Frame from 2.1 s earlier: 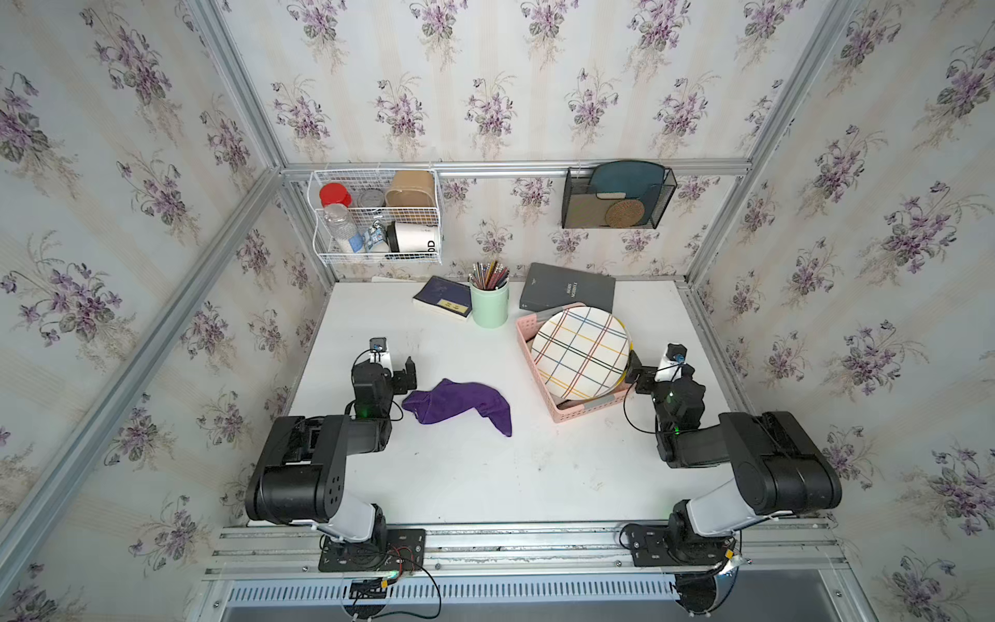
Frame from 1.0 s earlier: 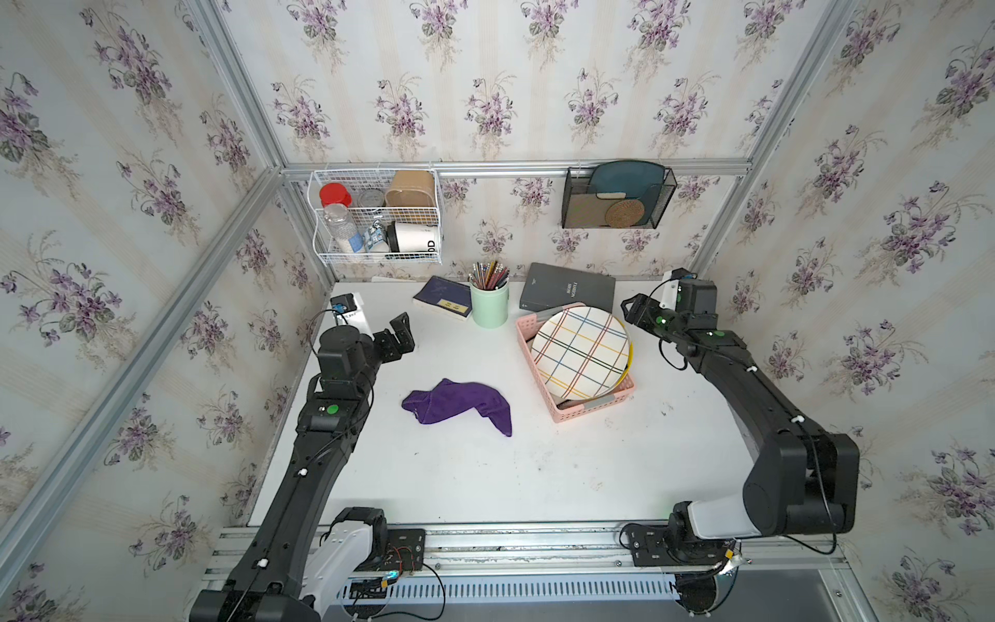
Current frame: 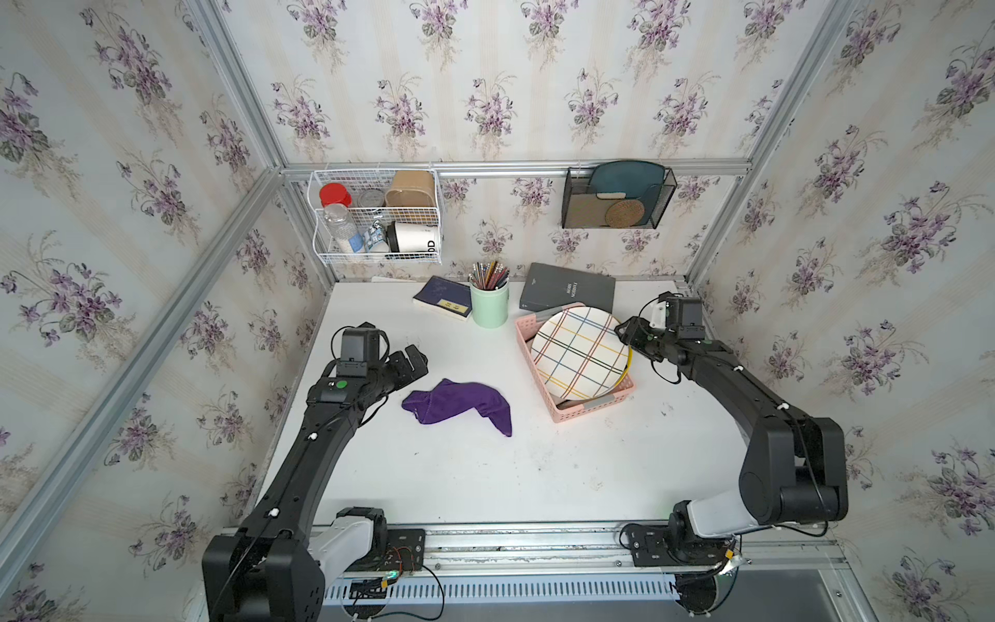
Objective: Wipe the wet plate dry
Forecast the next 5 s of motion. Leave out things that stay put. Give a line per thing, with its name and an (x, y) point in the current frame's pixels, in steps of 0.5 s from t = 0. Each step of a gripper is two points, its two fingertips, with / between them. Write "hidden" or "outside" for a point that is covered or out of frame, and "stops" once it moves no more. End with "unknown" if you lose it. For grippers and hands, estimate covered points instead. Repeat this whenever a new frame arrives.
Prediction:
round plaid plate: (580, 353) (575, 347) (583, 323) (607, 314) (588, 324) (552, 322) (560, 300) (549, 303) (527, 310) stops
purple cloth: (459, 403) (459, 403) (459, 403) (459, 403) (473, 378) (495, 333) (541, 333) (485, 306) (503, 293) stops
robot's left gripper: (393, 378)/(426, 359) (400, 380)/(429, 361) (424, 393)/(457, 380) (445, 399)/(481, 395) (482, 347)/(485, 347) (497, 334)/(499, 333) (547, 339)/(549, 339) (490, 308)/(492, 307) (513, 281)/(515, 281) (553, 291)/(555, 291) (509, 287)/(511, 286)
robot's right gripper: (616, 329)/(631, 339) (603, 332)/(609, 336) (603, 321)/(606, 323) (628, 314)/(631, 316) (615, 336)/(618, 338) (576, 322)/(577, 324) (580, 304)/(581, 306) (573, 307)/(574, 308) (556, 305)/(557, 306) (538, 308)/(540, 309) (542, 307)/(544, 308)

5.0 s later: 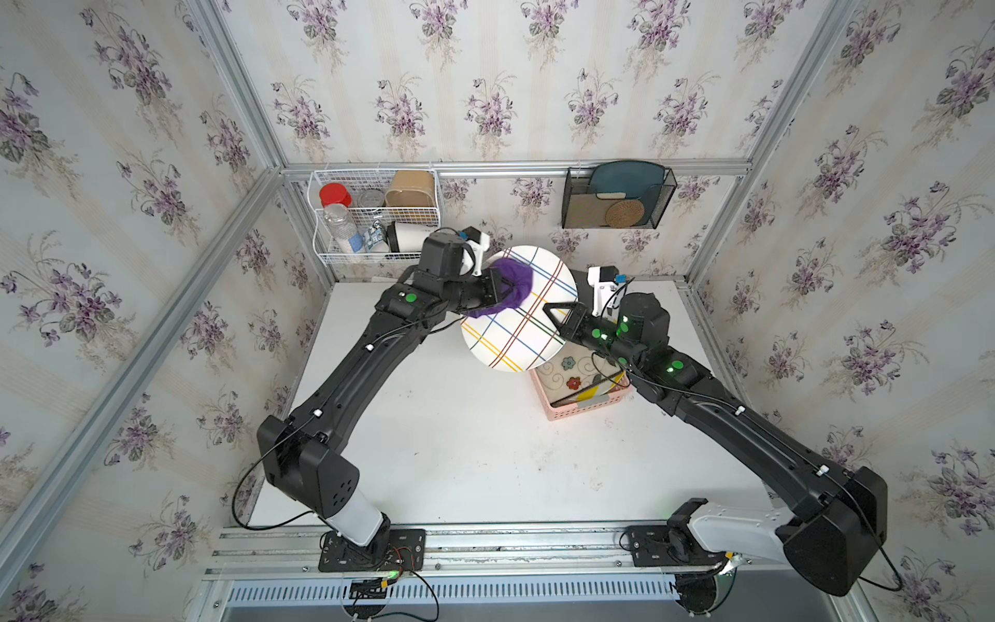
round plaid plate: (519, 309) (569, 246) (606, 192) (587, 173) (604, 144) (598, 130) (622, 146) (587, 200) (560, 213) (549, 234) (508, 266)
purple cloth: (501, 286) (518, 218) (532, 163) hidden (572, 221) (574, 221) (556, 243) (516, 248) (539, 274) (523, 264) (495, 252)
robot's left gripper: (509, 287)/(511, 286) (505, 212)/(506, 210) (538, 169)/(536, 167) (563, 156)/(561, 153) (579, 177)/(578, 174) (583, 179)/(582, 177) (533, 226)/(532, 224) (504, 228)/(506, 228) (552, 270)/(554, 271) (554, 264)/(556, 263) (528, 240)/(530, 239)
robot's right gripper: (542, 308)/(544, 308) (650, 235)/(649, 237) (633, 226)/(630, 226) (645, 184)/(641, 185) (631, 163)/(627, 164) (629, 166)/(626, 167) (668, 171)/(667, 173) (600, 225)/(601, 227) (576, 222)/(577, 224) (568, 241)/(570, 243) (542, 267)/(543, 268)

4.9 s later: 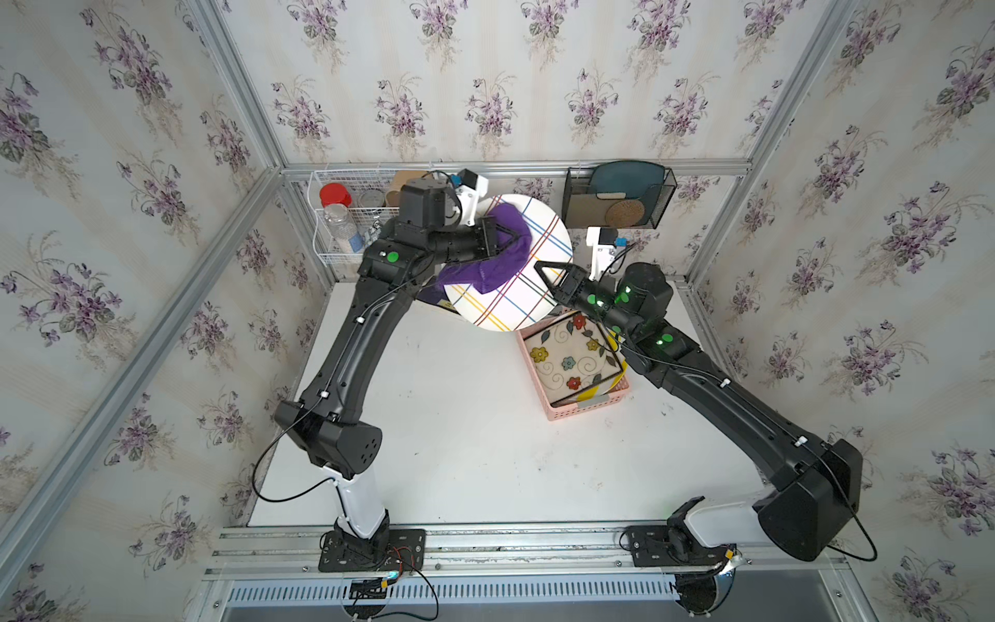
round plaid plate: (508, 263) (508, 277) (564, 234) (571, 197) (543, 169) (575, 149) (605, 151) (488, 330) (451, 398) stops
purple cloth: (494, 250) (499, 257) (502, 240) (502, 174) hidden hidden (521, 225) (440, 250) (429, 290) (433, 306) (453, 324)
robot's left gripper: (512, 238)/(515, 237) (545, 246)/(547, 245) (494, 245)/(495, 244) (510, 150)/(508, 147) (571, 168)/(569, 166) (561, 155)/(559, 152) (482, 196)/(480, 194) (438, 243)/(440, 241) (433, 277)/(435, 276) (435, 293)/(437, 291) (470, 318)/(472, 317)
robot's right gripper: (536, 262)/(538, 263) (530, 271)/(532, 272) (596, 252)/(597, 254) (606, 223)/(604, 224) (602, 168)/(599, 168) (599, 179)/(596, 179) (647, 181)/(646, 182) (502, 341)/(504, 341) (469, 385)/(472, 385) (472, 379)/(497, 379) (585, 301)/(609, 311)

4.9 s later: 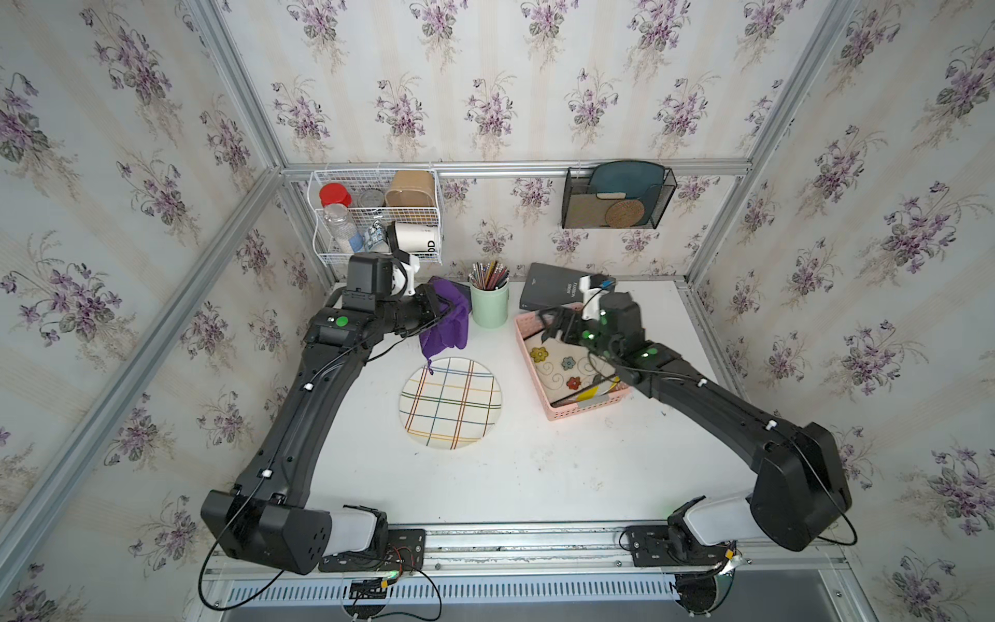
purple cloth: (445, 317) (483, 353) (490, 353) (494, 350) (507, 311) (536, 334) (530, 314) (508, 291) (504, 286) (501, 281) (518, 220)
square floral plate: (572, 356) (572, 356) (574, 353) (564, 356) (538, 331) (529, 309) (525, 297) (508, 328) (534, 304) (560, 280) (552, 255)
robot's left gripper: (454, 308)/(456, 306) (491, 342)/(493, 341) (495, 345)/(497, 344) (498, 338)/(500, 337) (516, 304)/(518, 303) (553, 335)/(556, 335) (543, 308)/(545, 308) (521, 282)/(523, 281) (523, 280)/(525, 280) (511, 272)/(513, 271) (504, 173)/(503, 170)
robot's right gripper: (548, 310)/(574, 317) (596, 317)/(619, 327) (579, 331)/(599, 338) (584, 335)/(586, 336) (568, 310)/(570, 311) (564, 290)/(566, 293) (560, 279)/(561, 282) (546, 302)/(547, 304) (562, 285)/(564, 288) (608, 262)/(608, 265) (623, 230)/(620, 231)

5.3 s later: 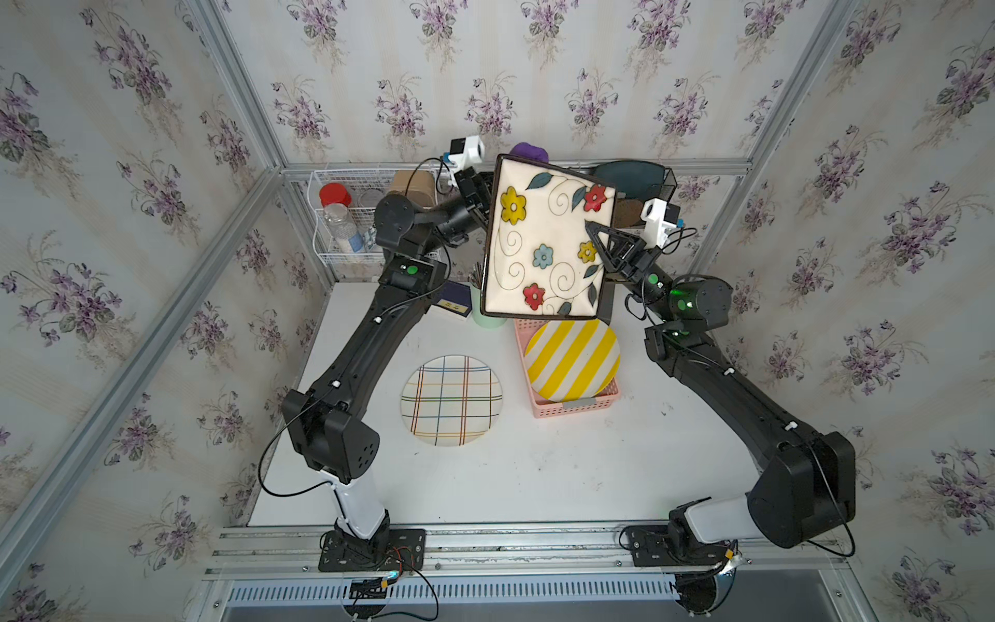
purple cloth: (529, 183) (551, 238) (563, 233) (542, 257) (522, 281) (503, 291) (502, 280) (501, 253) (479, 224) hidden (521, 233)
square floral plate: (547, 239) (575, 190) (592, 168) (570, 215) (548, 261) (524, 291) (513, 293) (557, 258) (590, 215) (549, 218) (563, 190)
robot's left gripper: (542, 179)/(541, 177) (548, 179)/(546, 177) (575, 198)/(574, 195) (568, 236)/(567, 233) (512, 246)/(514, 245) (546, 295)/(548, 294) (521, 272)/(524, 271) (541, 270)/(543, 269) (501, 187)/(501, 185) (563, 191)/(562, 189) (558, 188)/(557, 185)
robot's right gripper: (590, 223)/(587, 224) (602, 194)/(599, 196) (627, 184)/(624, 185) (651, 163)/(649, 165) (614, 231)/(615, 233) (573, 268)/(575, 269) (551, 284)/(553, 286) (596, 246)/(597, 248) (632, 220)/(630, 221) (604, 188)/(602, 189) (593, 192)/(591, 193)

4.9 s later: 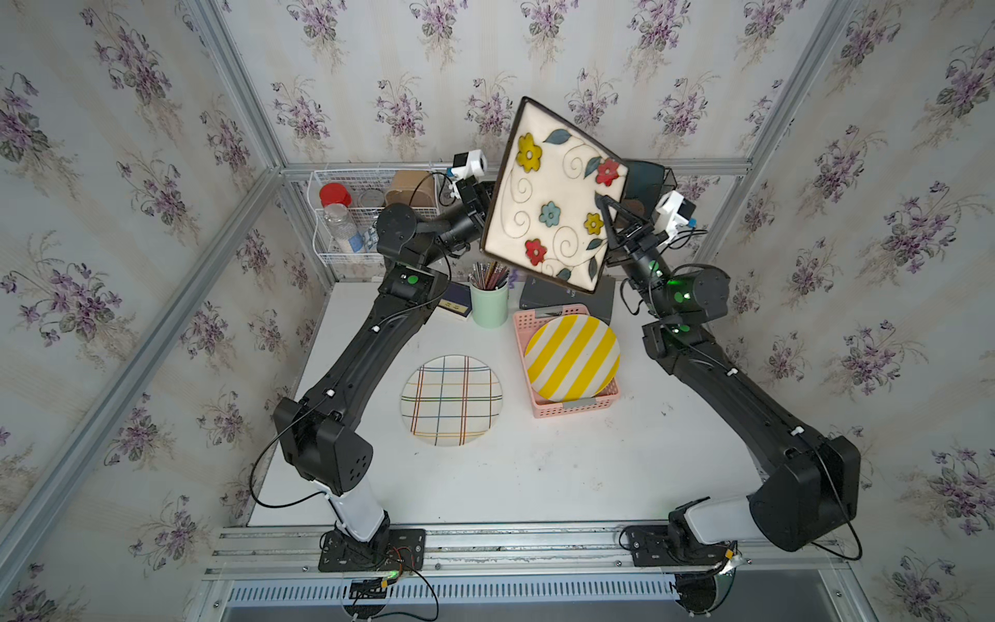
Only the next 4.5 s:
purple cloth: (510, 225) (563, 263) (415, 269) (414, 302) (432, 314) (451, 327) (471, 338) (489, 337) (502, 326) (509, 319)
square floral plate: (554, 196) (602, 166) (524, 328) (454, 381) (453, 386) (452, 392) stops
yellow striped plate: (572, 358) (572, 358) (572, 358) (572, 358) (572, 358) (572, 358) (573, 358) (575, 346) (563, 316) (548, 287)
robot's left gripper: (541, 186)/(540, 183) (545, 236)/(544, 234) (424, 249)/(425, 247) (415, 289)/(417, 287) (416, 302)/(418, 300) (427, 302)/(429, 301) (484, 338)/(487, 337) (486, 337)/(489, 336) (510, 313)/(513, 313) (547, 335)/(550, 335)
robot's right gripper: (597, 201)/(595, 202) (652, 177)/(650, 179) (553, 310)/(555, 312) (477, 354)/(479, 355) (467, 359)/(487, 364) (515, 303)/(541, 311) (608, 329)/(626, 340) (606, 333)/(607, 333) (597, 297)/(598, 298) (583, 273)/(585, 276)

